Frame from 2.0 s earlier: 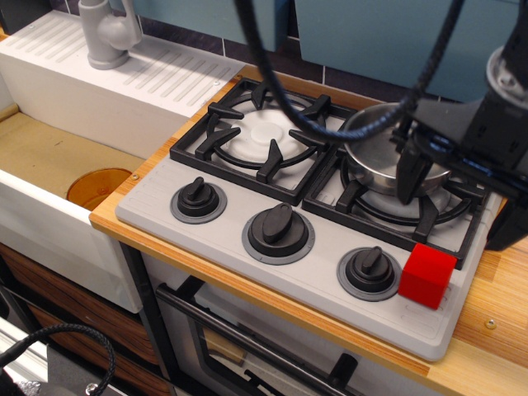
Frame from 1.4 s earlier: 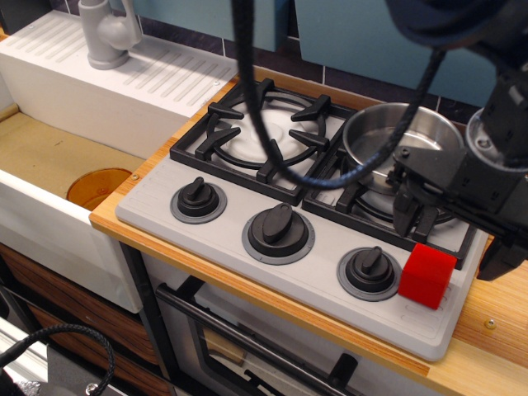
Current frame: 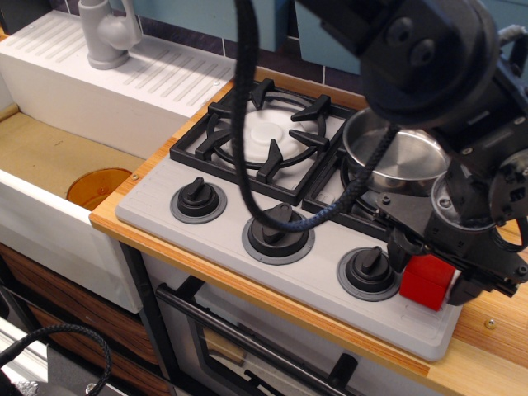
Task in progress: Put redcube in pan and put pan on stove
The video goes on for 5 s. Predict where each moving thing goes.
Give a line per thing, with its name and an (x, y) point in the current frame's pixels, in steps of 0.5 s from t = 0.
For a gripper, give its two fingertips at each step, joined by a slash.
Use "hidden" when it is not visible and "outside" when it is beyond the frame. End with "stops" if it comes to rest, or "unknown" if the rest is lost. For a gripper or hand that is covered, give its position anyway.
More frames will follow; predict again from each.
red cube: (429, 277) (428, 272) (440, 194) (440, 132) (434, 109) (425, 138) (422, 149) (423, 151) (423, 151) (423, 151) (428, 151)
black robot gripper: (397, 270)/(455, 303) (398, 262)/(452, 295) (410, 184)/(462, 217) (414, 122)/(461, 152) (411, 100)/(454, 127) (409, 110)/(462, 140) (408, 106)/(467, 143) (396, 92)/(456, 134) (346, 99)/(401, 137) (328, 131)/(383, 165) (334, 144)/(382, 170)

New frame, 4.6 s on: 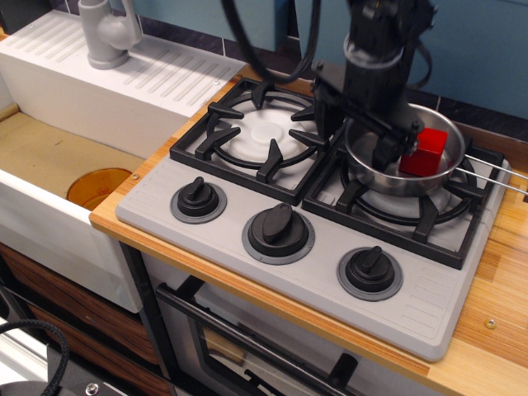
red cube: (423, 151) (429, 151) (436, 154) (446, 181) (464, 172) (410, 115) (351, 93) (317, 106) (279, 114) (279, 117) (273, 116)
steel pan with wire handle: (405, 150) (409, 150) (414, 153) (425, 176) (441, 160) (390, 105) (332, 85) (299, 98) (262, 105) (260, 111) (254, 115)
black robot gripper: (324, 138)/(380, 171) (337, 145)/(382, 170) (349, 146)/(366, 154) (357, 154)/(372, 161) (376, 122)/(392, 130) (331, 71)/(342, 78) (280, 57)/(290, 64) (248, 74)/(258, 80) (218, 85)/(227, 90) (216, 87)/(229, 95) (209, 71)/(237, 91)

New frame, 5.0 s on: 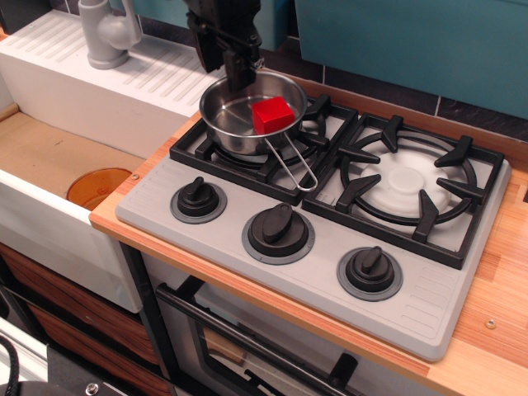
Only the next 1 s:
black robot gripper: (209, 71)/(237, 91) (212, 56)/(249, 83) (233, 38)/(275, 70)

